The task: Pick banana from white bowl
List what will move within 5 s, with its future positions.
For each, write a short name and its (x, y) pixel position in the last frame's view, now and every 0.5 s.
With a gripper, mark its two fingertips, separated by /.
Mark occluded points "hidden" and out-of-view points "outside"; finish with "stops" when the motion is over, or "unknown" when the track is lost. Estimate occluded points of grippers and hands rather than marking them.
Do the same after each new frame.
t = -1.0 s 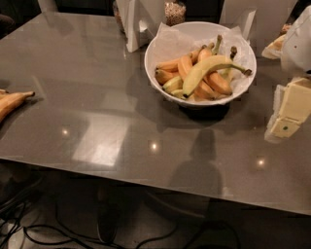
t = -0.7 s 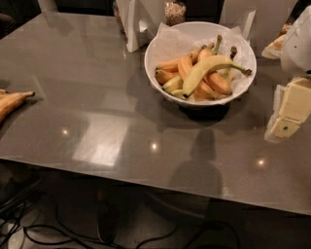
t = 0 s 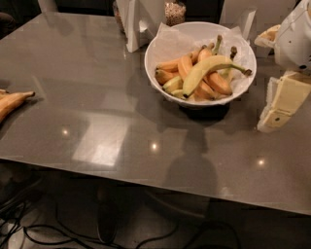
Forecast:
robot gripper: (261, 130)/(255, 42) (242, 108)/(231, 23) (235, 97)/(218, 16) (235, 92)/(212, 14) (235, 86)/(205, 13) (226, 78)/(204, 30) (217, 75)/(201, 43) (213, 78)/(197, 47) (211, 81)/(193, 49) (208, 81)/(192, 53) (206, 79)/(195, 60)

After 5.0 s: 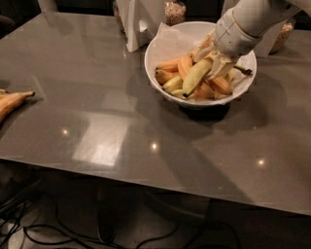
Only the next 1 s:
yellow-green banana: (207, 69) (208, 66) (214, 60)
robot gripper: (206, 79)/(195, 60) (208, 77)/(196, 59) (213, 70)/(201, 52)

